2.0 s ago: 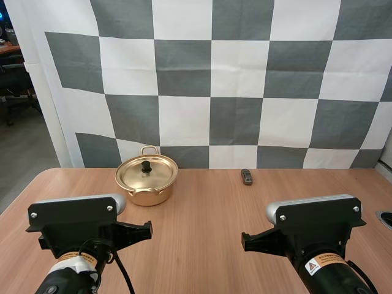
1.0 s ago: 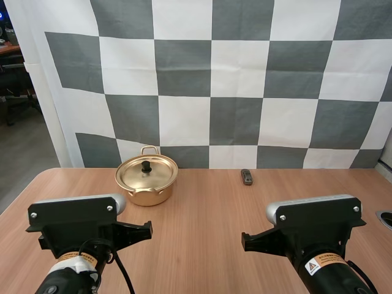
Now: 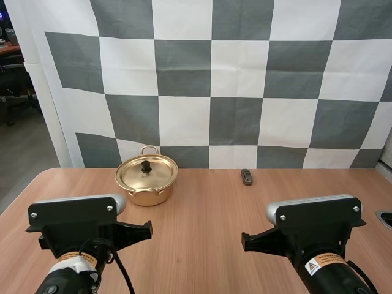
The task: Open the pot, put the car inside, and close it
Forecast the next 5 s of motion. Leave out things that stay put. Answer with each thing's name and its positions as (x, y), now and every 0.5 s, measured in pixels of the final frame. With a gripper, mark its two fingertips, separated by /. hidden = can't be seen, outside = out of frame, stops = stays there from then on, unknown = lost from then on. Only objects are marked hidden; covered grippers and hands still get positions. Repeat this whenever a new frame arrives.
robot's left gripper: (113, 209)/(113, 209) (113, 209)/(113, 209) (104, 189)/(104, 189) (78, 114)/(78, 114) (92, 93)/(92, 93) (113, 91)/(113, 91) (125, 81)/(125, 81) (142, 130)/(142, 130) (140, 131)/(140, 131) (129, 129)/(155, 132) (133, 159)/(159, 159)
robot's right gripper: (276, 209)/(276, 209) (269, 208)/(269, 208) (283, 192)/(283, 192) (308, 126)/(308, 126) (298, 106)/(298, 106) (287, 102)/(287, 102) (274, 87)/(274, 87) (268, 105)/(268, 105) (269, 110)/(269, 110) stops

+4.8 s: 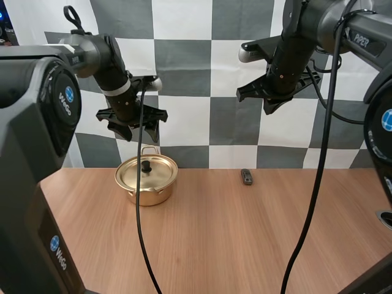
gold pot lid with black knob: (146, 172) (146, 172) (146, 172) (146, 172) (146, 172) (147, 173) (147, 159) (141, 120) (129, 69) (116, 36) (114, 44)
robot's left gripper: (132, 140)/(158, 141) (134, 167)/(159, 168) (134, 160)/(159, 161) (136, 163)/(160, 165) (139, 168)/(162, 171) (144, 172)/(156, 172) (144, 156)/(154, 156) (140, 118)/(150, 118) (123, 56)/(137, 58) (102, 18)/(120, 21) (104, 26)/(121, 29)
robot's right gripper: (269, 110)/(269, 110) (269, 110)/(269, 110) (269, 110)/(269, 110) (269, 110)/(269, 110) (269, 110)/(269, 110) (269, 110)/(269, 110) (269, 110)/(269, 110) (268, 107)/(268, 107) (262, 149)/(262, 149) (256, 164)/(258, 164) (250, 158)/(272, 149)

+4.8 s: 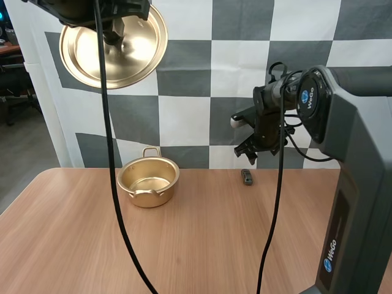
gold pot lid with black knob: (113, 43) (115, 45) (114, 45) (113, 45) (108, 39) (95, 24) (83, 9) (74, 21) (66, 33) stops
small dark gray toy car: (247, 177) (247, 177) (247, 177) (247, 177) (241, 168) (226, 144) (212, 121) (171, 150) (130, 179) (141, 176) (143, 169)
robot's left gripper: (104, 25)/(121, 28) (104, 26)/(121, 29) (104, 26)/(121, 29) (103, 26)/(120, 29) (103, 26)/(120, 29) (102, 26)/(119, 29) (85, 4)/(105, 9) outside (51, 8)/(75, 15) (50, 3)/(75, 11) (50, 3)/(75, 11)
robot's right gripper: (252, 163)/(274, 154) (243, 165)/(265, 158) (233, 174)/(255, 169) (241, 182)/(262, 177) (238, 186)/(255, 183) (234, 179)/(244, 178) (216, 130)/(225, 129) (185, 131)/(194, 128) (129, 183)/(138, 178) (140, 181)/(148, 175) (141, 174)/(149, 168)

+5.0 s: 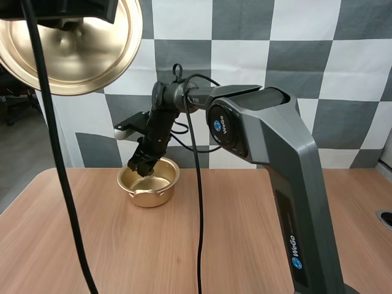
gold pot lid with black knob: (68, 31) (68, 31) (68, 31) (67, 31) (67, 31) (65, 39) (109, 84) (134, 126) (141, 151) (147, 164) (148, 166)
small dark gray toy car: (143, 169) (145, 174) (146, 178) (148, 183) (152, 183) stops
robot's left gripper: (50, 3)/(75, 11) (50, 3)/(75, 11) (49, 3)/(74, 11) (49, 4)/(74, 11) (49, 3)/(74, 11) (46, 11)/(69, 20) (106, 66)/(121, 70) (131, 117)/(142, 118) (139, 146)/(149, 148) (147, 158)/(155, 159) (146, 158)/(155, 159)
robot's right gripper: (141, 174)/(149, 168) (145, 182)/(152, 176) (144, 182)/(152, 176) (141, 185)/(156, 173) (140, 183)/(156, 170) (156, 133)/(175, 122) (231, 55)/(259, 47) outside outside outside outside

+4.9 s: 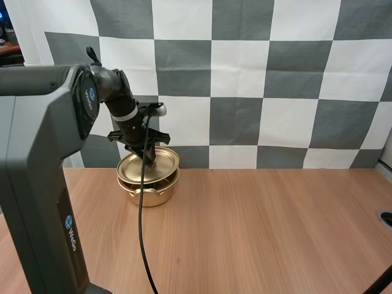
gold pot lid with black knob: (148, 165) (147, 169) (146, 171) (147, 168) (147, 170) (148, 172) (146, 172) stops
robot's left gripper: (146, 158)/(155, 159) (144, 166)/(153, 167) (144, 168)/(153, 169) (145, 159)/(154, 160) (141, 159)/(157, 161) (137, 160)/(159, 162) (129, 160)/(150, 164) (126, 135)/(148, 141) (114, 82)/(138, 93) outside outside

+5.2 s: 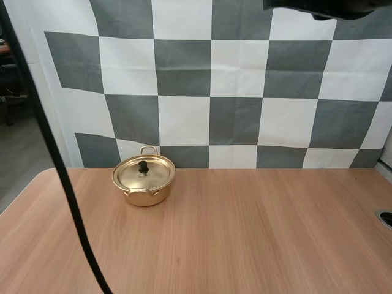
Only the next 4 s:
robot's left gripper: outside outside (41, 62)/(42, 62) (108, 197)/(108, 197) (111, 209)/(111, 209) stops
robot's right gripper: (305, 2)/(305, 2) (284, 81)/(284, 81) (283, 126)/(283, 126) (282, 167)/(282, 167) (282, 181)/(282, 181) (280, 200)/(280, 200) (268, 210)/(268, 210) stops

